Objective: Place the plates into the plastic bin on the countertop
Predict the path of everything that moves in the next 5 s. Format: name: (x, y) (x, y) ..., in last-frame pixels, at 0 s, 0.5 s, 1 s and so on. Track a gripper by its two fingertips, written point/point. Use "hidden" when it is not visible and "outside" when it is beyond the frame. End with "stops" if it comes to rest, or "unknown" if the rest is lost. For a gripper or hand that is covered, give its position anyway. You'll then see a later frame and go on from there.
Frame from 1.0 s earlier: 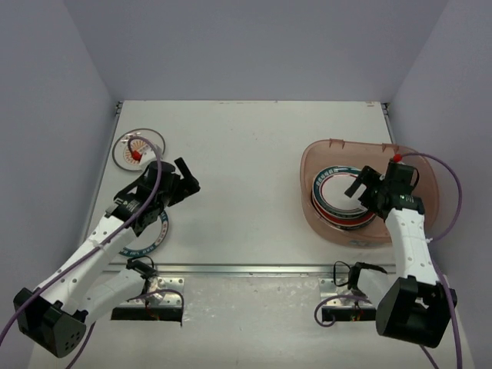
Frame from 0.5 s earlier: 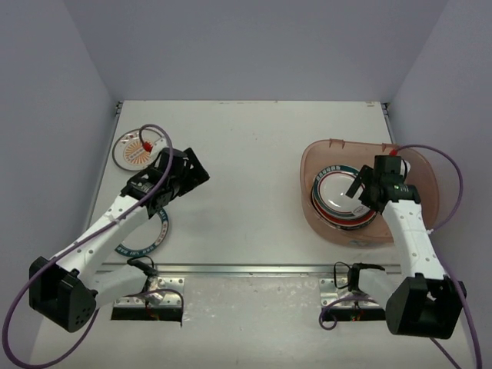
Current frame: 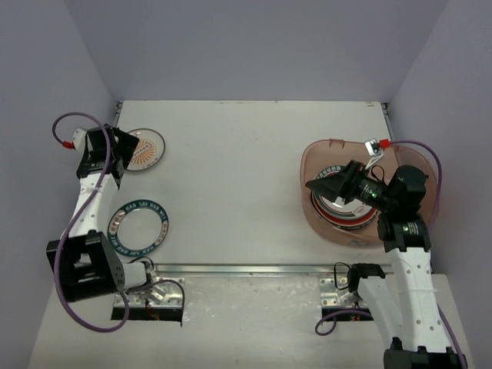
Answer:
white plate with orange sunburst: (139, 149) (139, 149) (141, 146) (164, 135) (235, 147) (278, 178) (332, 169) (348, 186) (346, 193) stops
robot's left gripper: (120, 166)/(132, 143) (122, 179)/(128, 156) (126, 171)/(129, 163) (138, 162)/(138, 161) (207, 135)/(207, 135) (250, 175)/(250, 175) (210, 168)/(230, 162) (169, 190)/(196, 183) (178, 211)/(202, 201) (156, 207)/(177, 187) (106, 217)/(115, 190)
robot's right gripper: (308, 182)/(317, 182) (305, 206)/(305, 199) (305, 207)/(305, 198) (306, 205)/(306, 195) (309, 160)/(315, 157) (307, 173)/(308, 173) (358, 169)/(358, 169) (372, 196)/(372, 197) (366, 184)/(384, 203) (337, 168)/(357, 179) (269, 188)/(286, 179)

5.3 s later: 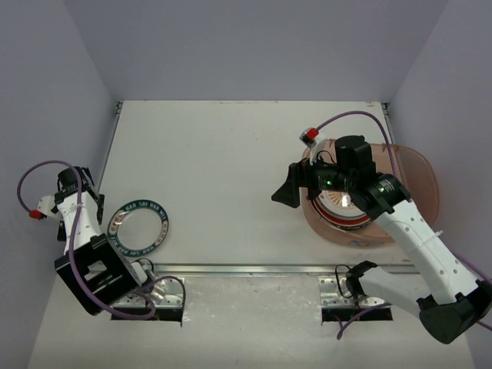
white plate with green lettered rim: (138, 228) (143, 222) (164, 203) (190, 185) (201, 180) (231, 183) (251, 192) (341, 153) (350, 191) (347, 192) (346, 191)
robot's left gripper: (93, 241)/(99, 214) (110, 249)/(119, 225) (143, 215)/(156, 194) (169, 197)/(175, 189) (176, 189)/(176, 189) (206, 189)/(206, 189) (199, 178)/(207, 178) (146, 170)/(172, 164) (148, 177)/(175, 171) (152, 178)/(178, 173) (125, 165)/(155, 157)
robot's right gripper: (273, 196)/(289, 184) (273, 198)/(289, 184) (273, 198)/(289, 184) (273, 197)/(290, 184) (271, 195)/(287, 182) (260, 178)/(278, 172) (265, 183)/(265, 183) (376, 165)/(376, 165) (367, 191)/(375, 201) (364, 182)/(385, 200) (336, 176)/(366, 177)

